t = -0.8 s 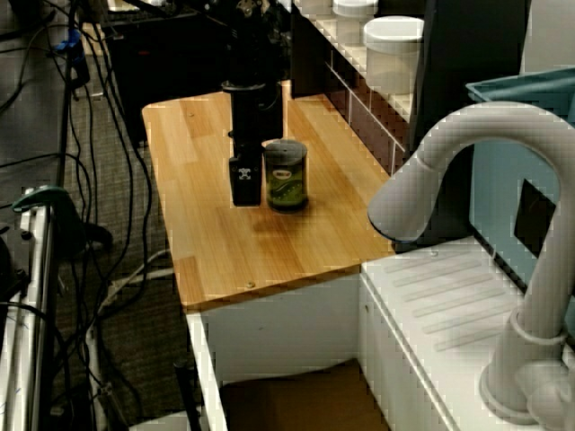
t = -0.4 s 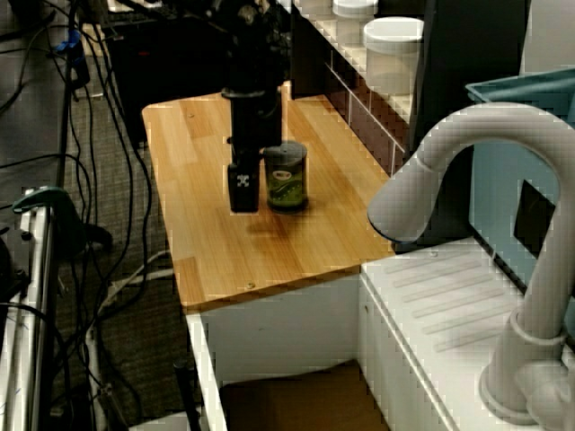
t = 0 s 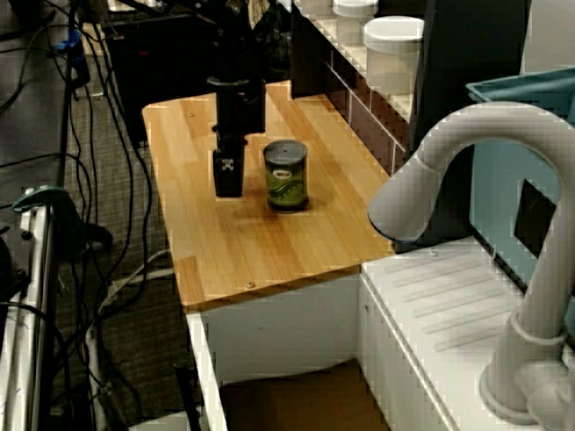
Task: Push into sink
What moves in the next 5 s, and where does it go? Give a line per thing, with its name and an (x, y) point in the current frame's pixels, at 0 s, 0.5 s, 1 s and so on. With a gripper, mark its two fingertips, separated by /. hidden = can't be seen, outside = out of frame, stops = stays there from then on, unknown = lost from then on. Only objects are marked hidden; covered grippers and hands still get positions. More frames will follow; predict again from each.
green-labeled can: (286, 176) (286, 176) (286, 176) (286, 176) (286, 176) (286, 176) (299, 187) (313, 209) (326, 231) (340, 310) (348, 393)
black robot gripper: (228, 194)/(237, 170) (218, 155)/(229, 134) (237, 120)/(261, 110) (228, 132)/(258, 127) (234, 143)/(265, 138) (245, 145)/(275, 139) (270, 161)/(303, 155) (275, 208)/(310, 198) (262, 244)/(301, 234) (245, 253)/(287, 244) (228, 236)/(272, 225)

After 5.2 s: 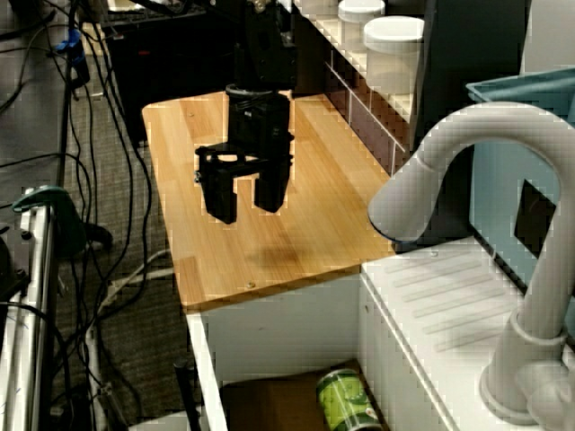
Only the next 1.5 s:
green-labeled can: (349, 406) (360, 402) stops

